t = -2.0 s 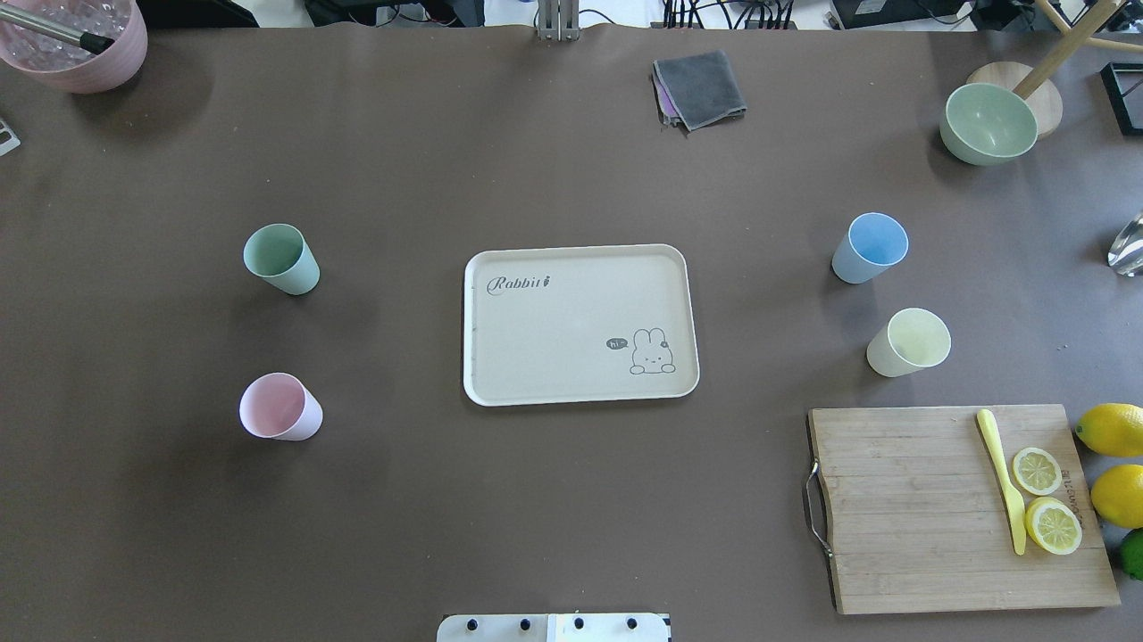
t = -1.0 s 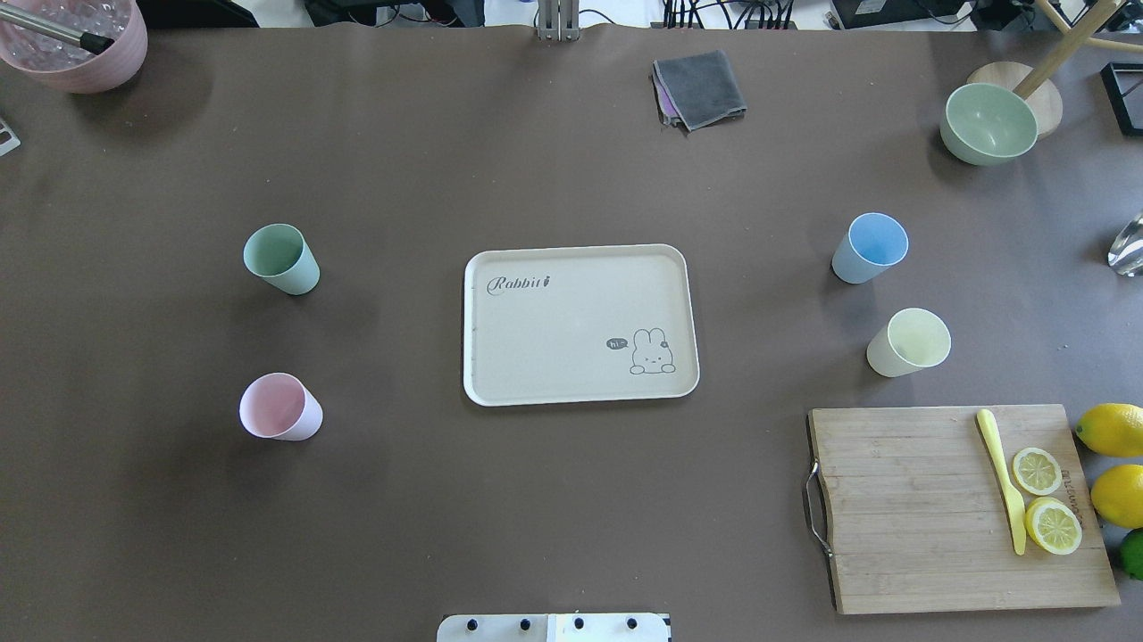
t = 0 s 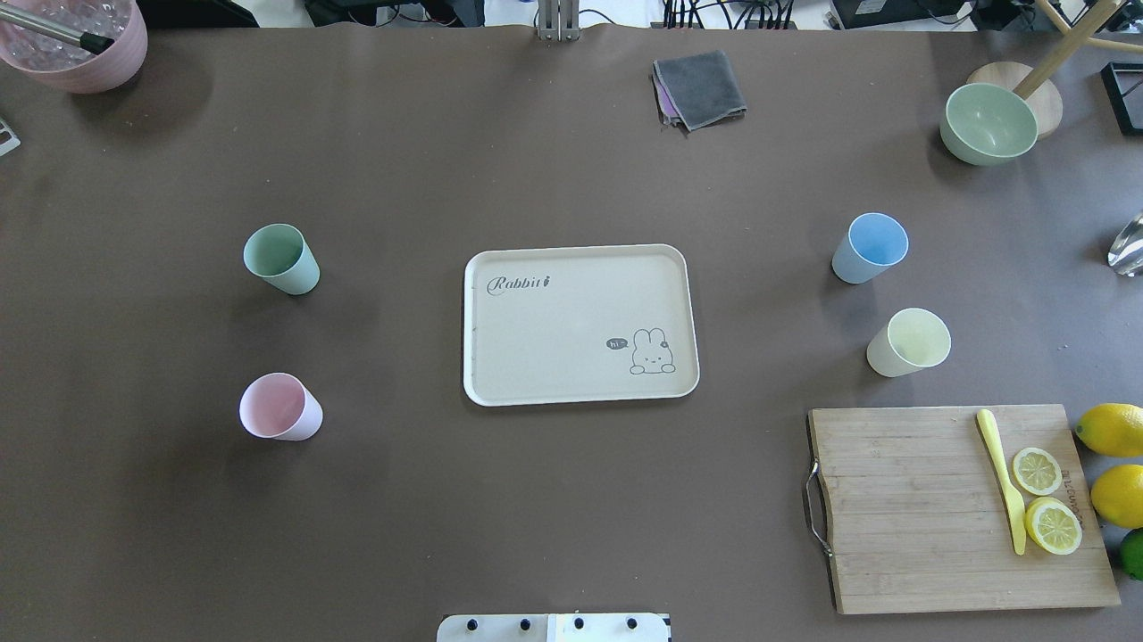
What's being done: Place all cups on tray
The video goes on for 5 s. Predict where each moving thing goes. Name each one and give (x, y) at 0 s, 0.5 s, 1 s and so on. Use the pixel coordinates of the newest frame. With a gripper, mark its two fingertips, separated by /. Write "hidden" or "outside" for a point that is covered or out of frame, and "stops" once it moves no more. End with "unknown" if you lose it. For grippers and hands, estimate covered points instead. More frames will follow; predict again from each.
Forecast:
pale yellow cup: (909, 342) (909, 342) (909, 342) (909, 342) (909, 342) (907, 345) (904, 349) (893, 348) (852, 325) (812, 302) (770, 282)
robot's left gripper: outside outside outside outside outside/(0, 177) outside outside outside/(8, 182) (62, 227)/(125, 219) (163, 309)/(226, 304) (198, 372)/(260, 374)
robot's right gripper: outside outside outside (1060, 208)/(1128, 205) (980, 268)/(1044, 267) (925, 322)/(988, 322) (915, 350)/(958, 349) (919, 351)/(921, 351) (910, 316)/(912, 316) (847, 287)/(849, 287) (794, 287)/(796, 287)

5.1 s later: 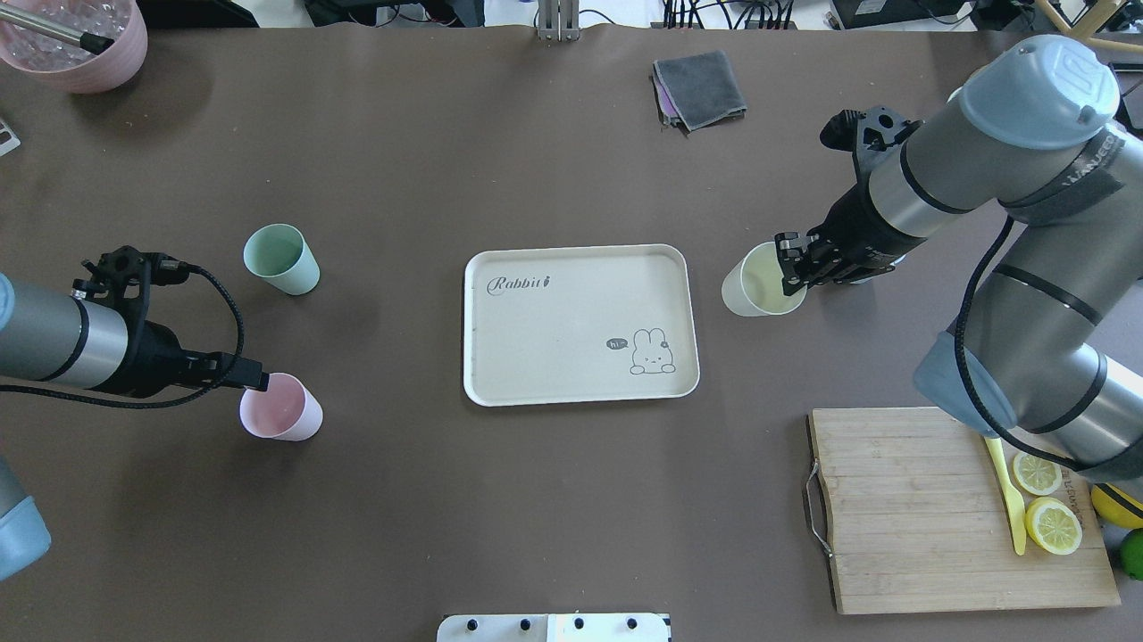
pale yellow cup: (763, 282) (727, 285) (692, 297) (664, 316) (643, 309) stops
pink cup: (280, 407) (283, 406) (301, 398) (394, 336) (462, 312) (519, 342) (525, 354) stops
blue cup: (870, 248) (870, 248) (870, 248) hidden hidden hidden (870, 248) (870, 248) (870, 248) (870, 250) (819, 236)
robot's left gripper: (203, 378)/(264, 380) (244, 406)/(287, 407) (277, 398)/(279, 398) (363, 339)/(366, 339) (437, 317)/(439, 317) (493, 348)/(495, 348) (502, 364)/(504, 363) (485, 351)/(511, 347) (456, 328)/(517, 318) (420, 274)/(483, 265) (365, 212)/(425, 206)
robot's right gripper: (788, 287)/(791, 287) (748, 291)/(750, 291) (711, 301)/(714, 301) (686, 319)/(688, 319) (659, 310)/(677, 311) (681, 226)/(745, 238) (797, 166)/(863, 174) (871, 188)/(934, 190) (887, 245)/(947, 244) (853, 261)/(903, 261) (842, 230)/(845, 230)

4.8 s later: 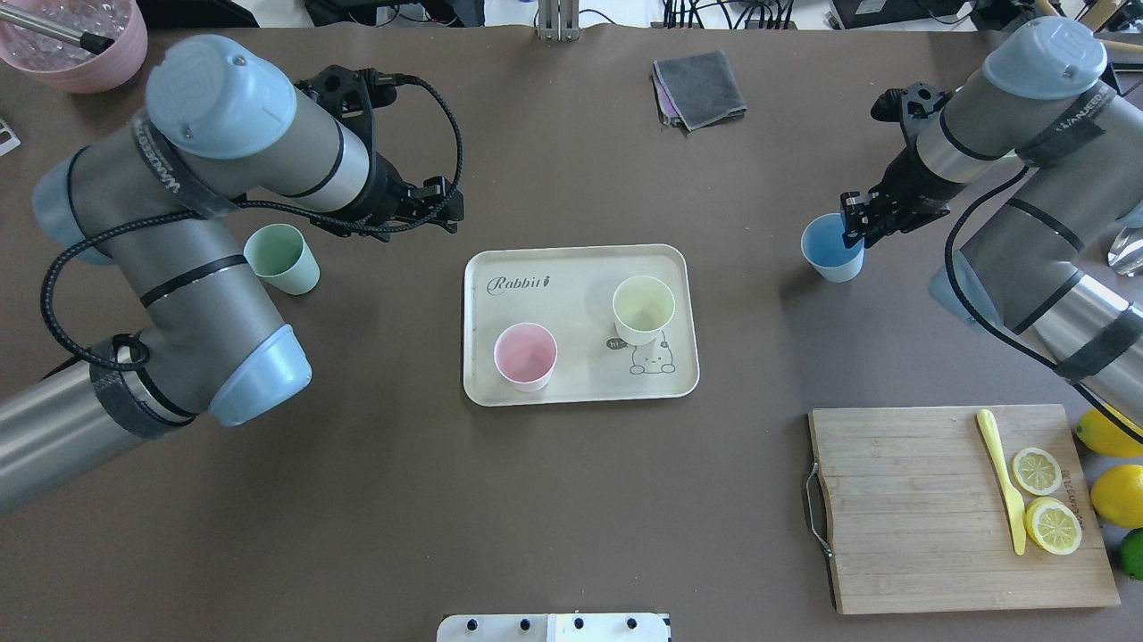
blue cup: (832, 246) (794, 222) (724, 197) (696, 211) (667, 226) (645, 238) (645, 244) stops
green cup: (280, 259) (280, 259) (280, 259) (282, 259) (284, 260) (291, 258) (354, 227) (419, 209) (485, 243) (521, 265) (518, 264)
robot's left gripper: (390, 233)/(452, 225) (323, 192)/(376, 189) (189, 193)/(248, 203) (179, 215)/(242, 223) (221, 250)/(281, 257) (273, 260)/(281, 262) (317, 206)/(320, 206) (407, 228)/(410, 228) (477, 270)/(479, 269) (493, 273)/(500, 272) (470, 266)/(510, 262)
robot's right gripper: (846, 242)/(866, 242) (825, 215)/(827, 215) (751, 193)/(753, 193) (690, 207)/(692, 208) (674, 228)/(676, 228) (672, 233)/(674, 233) (660, 234)/(673, 235) (662, 190)/(724, 198) (752, 168)/(819, 175) (805, 158)/(872, 164) (838, 141)/(907, 149)

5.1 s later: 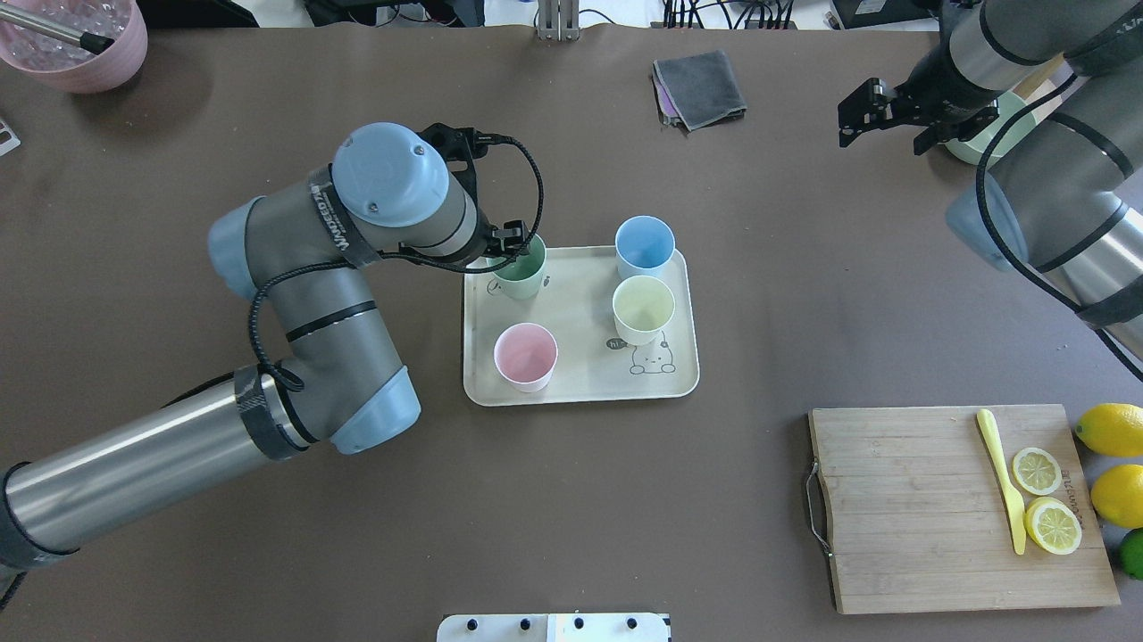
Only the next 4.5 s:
robot's left gripper: (459, 258)/(504, 255) (318, 190)/(389, 189) (139, 137)/(215, 156) outside/(74, 167) outside outside outside outside stops
robot's right gripper: (845, 141)/(914, 148) (908, 148)/(978, 153) (1009, 152)/(1081, 156) (1123, 187)/outside outside outside outside outside stops

